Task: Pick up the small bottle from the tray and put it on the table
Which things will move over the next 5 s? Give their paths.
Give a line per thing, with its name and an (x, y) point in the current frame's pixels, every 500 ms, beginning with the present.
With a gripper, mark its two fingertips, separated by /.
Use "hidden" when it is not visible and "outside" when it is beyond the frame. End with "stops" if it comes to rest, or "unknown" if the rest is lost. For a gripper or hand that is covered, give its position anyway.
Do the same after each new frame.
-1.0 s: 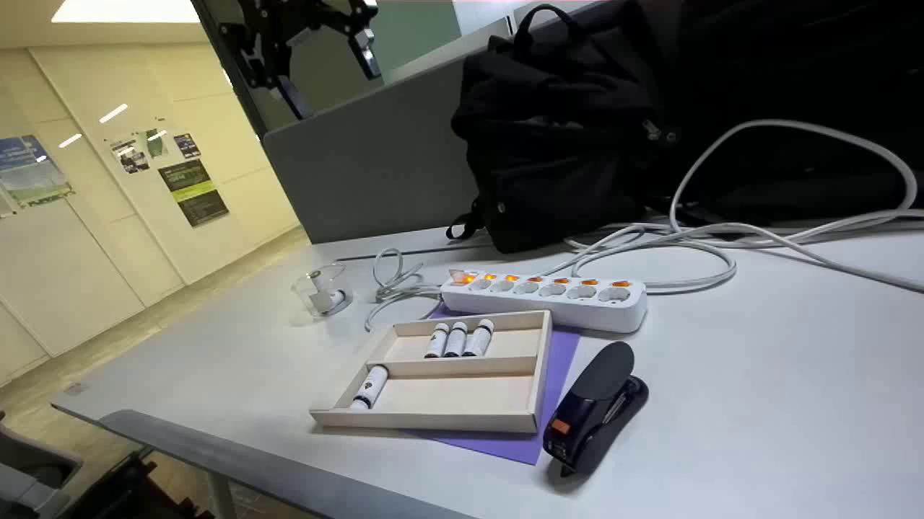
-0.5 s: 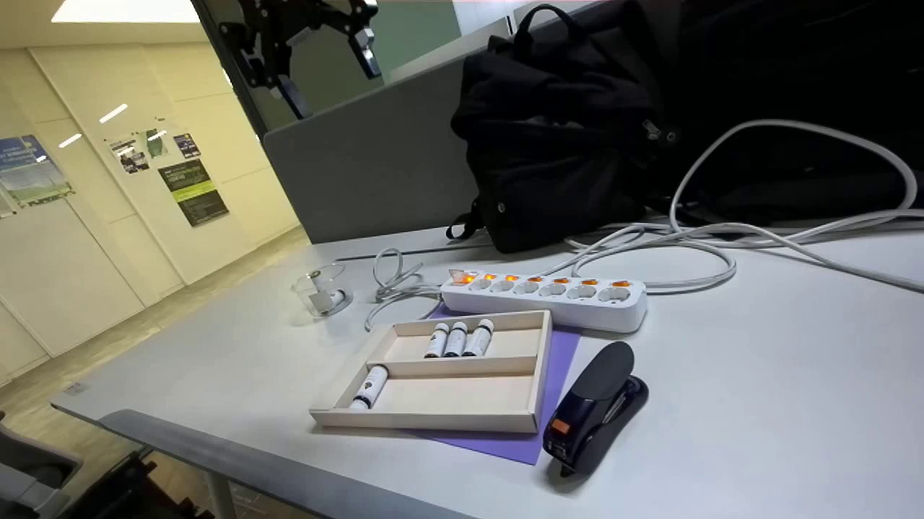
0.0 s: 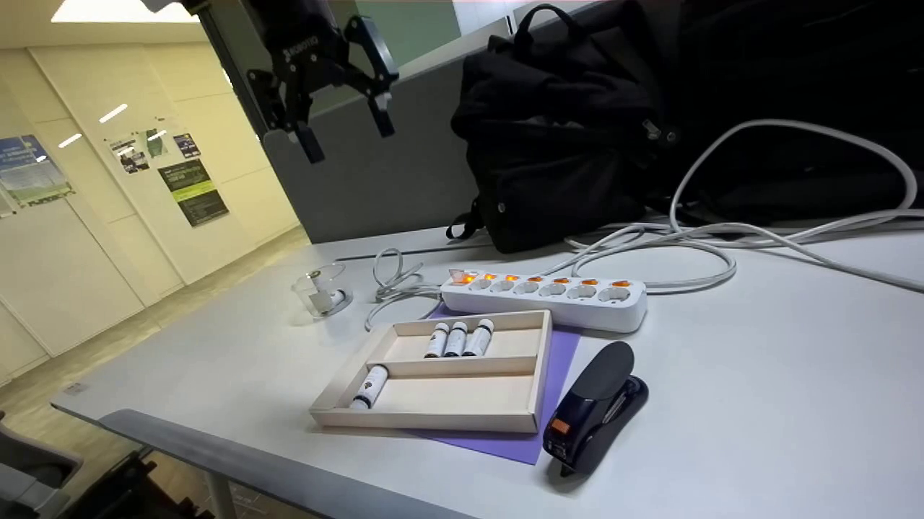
small white bottle: (370, 388) (370, 388) (370, 388) (370, 388) (372, 388) (375, 388) (379, 387) (387, 372) (360, 334) (350, 339) (340, 344)
black two-finger gripper: (316, 160)/(387, 134) (337, 270)/(409, 263) (341, 295)/(412, 290) (344, 321)/(416, 322) (349, 350)/(418, 350) (354, 379)/(420, 379) (361, 404)/(419, 404) (373, 394)/(400, 393) (345, 350)/(368, 349) (335, 350)/(363, 349) (325, 350)/(358, 349)

